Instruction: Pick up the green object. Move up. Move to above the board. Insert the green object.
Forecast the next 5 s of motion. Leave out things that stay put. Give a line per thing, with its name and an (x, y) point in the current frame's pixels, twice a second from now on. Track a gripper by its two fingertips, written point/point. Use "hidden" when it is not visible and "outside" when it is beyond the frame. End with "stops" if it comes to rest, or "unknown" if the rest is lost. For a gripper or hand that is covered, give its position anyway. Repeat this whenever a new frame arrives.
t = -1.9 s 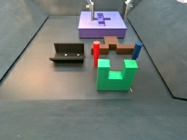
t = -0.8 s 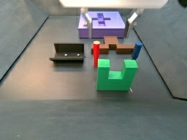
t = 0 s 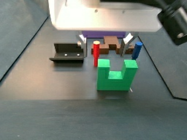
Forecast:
green U-shaped block: (116, 76) (116, 76) (116, 76) (116, 76) (116, 76) (113, 76) (115, 75) (115, 76) (114, 74) (119, 52) (130, 0)
gripper: (86, 54)/(119, 55) (84, 61)/(115, 63) (84, 67)/(113, 68) (85, 72)/(114, 74) (85, 72)/(114, 73) (93, 72)/(106, 73) (95, 72)/(107, 73) (94, 72)/(107, 73) (93, 70)/(106, 71) (94, 43)/(110, 44) outside

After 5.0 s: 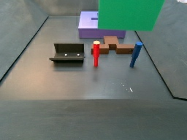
green U-shaped block: (130, 0) hidden hidden hidden hidden hidden (101, 0) (101, 4) (101, 8) (102, 9) (103, 10)
gripper: outside outside outside outside outside outside outside (89, 0)/(96, 1) (90, 5)/(97, 6) (92, 6)/(99, 6) (92, 6)/(99, 6)

